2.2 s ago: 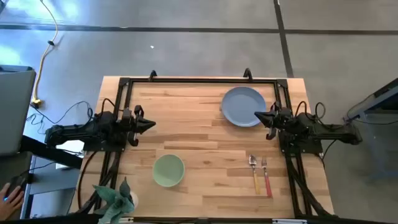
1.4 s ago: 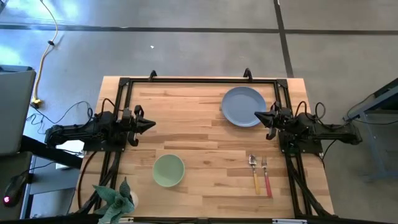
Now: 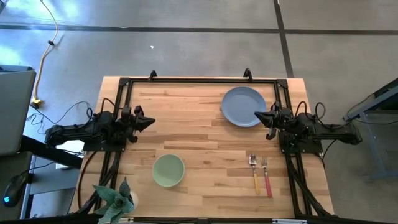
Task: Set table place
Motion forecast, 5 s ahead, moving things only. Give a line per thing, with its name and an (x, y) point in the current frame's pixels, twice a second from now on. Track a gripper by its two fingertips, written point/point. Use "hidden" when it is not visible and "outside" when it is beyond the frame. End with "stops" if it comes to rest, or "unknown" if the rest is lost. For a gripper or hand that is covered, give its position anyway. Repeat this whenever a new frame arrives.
robot's left gripper: (155, 121)/(155, 121) (155, 117)/(155, 117) (155, 117)/(155, 117) (156, 110)/(156, 110) (168, 110)/(168, 111) stops
robot's right gripper: (254, 113)/(254, 113) (256, 109)/(256, 109) (258, 106)/(258, 106) (262, 100)/(262, 100) (267, 112)/(268, 111) (266, 110)/(270, 109) (263, 106)/(267, 106) (262, 106)/(266, 106) (261, 105)/(265, 105) (261, 107)/(263, 107) (259, 107)/(259, 107)

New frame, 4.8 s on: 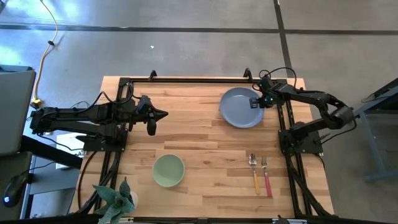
blue plate: (242, 108) (237, 110) (227, 121) (217, 132) (211, 140) (210, 141) (210, 143) (209, 143) stops
robot's left gripper: (168, 114)/(168, 114) (168, 113)/(168, 114) (168, 113)/(168, 114) (168, 113)/(168, 113) (168, 114)/(168, 114) (168, 115)/(168, 115) (168, 115)/(168, 115) (168, 115)/(168, 115) (168, 116)/(168, 116) (167, 119)/(167, 119) (164, 139)/(164, 140)
robot's right gripper: (260, 107)/(260, 106) (255, 105)/(255, 105) (247, 115)/(247, 115) (237, 126)/(237, 126) (226, 129)/(226, 129) (223, 130)/(223, 130) (225, 129)/(225, 129) (224, 128)/(224, 128) (222, 130)/(225, 128) (223, 122)/(225, 119) (222, 108)/(225, 106)

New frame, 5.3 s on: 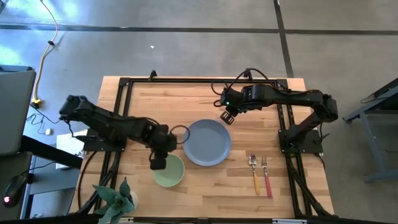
green bowl: (169, 170) (169, 170) (169, 170) (167, 172) (172, 170) (187, 155) (203, 140) (210, 138) (209, 141) stops
robot's left gripper: (168, 150)/(168, 155) (169, 152)/(169, 160) (168, 153)/(168, 161) (166, 156)/(166, 159) (171, 157)/(171, 157) (190, 127)/(190, 127) (204, 127)/(204, 127) (209, 125)/(209, 125) (208, 128)/(208, 128) (208, 126)/(208, 126) (207, 130)/(207, 130)
robot's right gripper: (229, 109)/(231, 106) (230, 111)/(233, 108) (231, 110)/(233, 107) (231, 109)/(233, 106) (231, 109)/(234, 106) (237, 105)/(240, 102) (253, 95)/(256, 93) (256, 96)/(259, 93) stops

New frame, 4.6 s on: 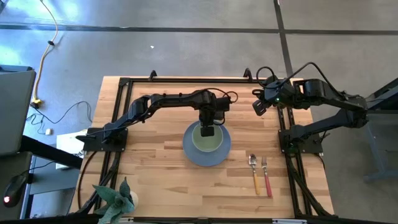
robot's left gripper: (207, 126)/(207, 126) (207, 130)/(207, 130) (205, 129)/(205, 130) (206, 127)/(206, 133) (209, 120)/(210, 129) (203, 125)/(205, 135) (193, 139)/(191, 148) (173, 139)/(172, 148) stops
robot's right gripper: (256, 96)/(259, 93) (256, 96)/(259, 93) (256, 96)/(259, 93) (256, 96)/(259, 93) (262, 101)/(266, 98) (258, 129)/(260, 127) (256, 167)/(260, 166) (252, 185)/(259, 184) (253, 183)/(260, 182) (253, 182)/(259, 182) (256, 180)/(257, 180)

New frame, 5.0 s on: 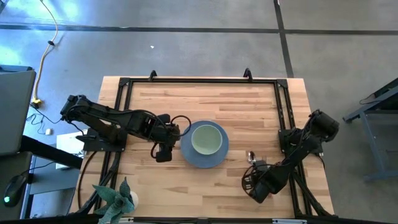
spoon with yellow handle: (254, 171) (253, 167) (242, 157) (232, 147) (219, 141) (210, 141) (217, 141) (225, 141) (221, 140) (219, 142) (218, 144)
robot's right gripper: (256, 180)/(257, 180) (254, 177)/(255, 176) (247, 150)/(248, 150) (237, 143)/(237, 143) (227, 145)/(227, 144) (221, 146)/(221, 145) (227, 144)/(227, 144) (236, 144)/(236, 144) (231, 144)/(231, 144) (228, 151)/(228, 151) (227, 149)/(227, 149)

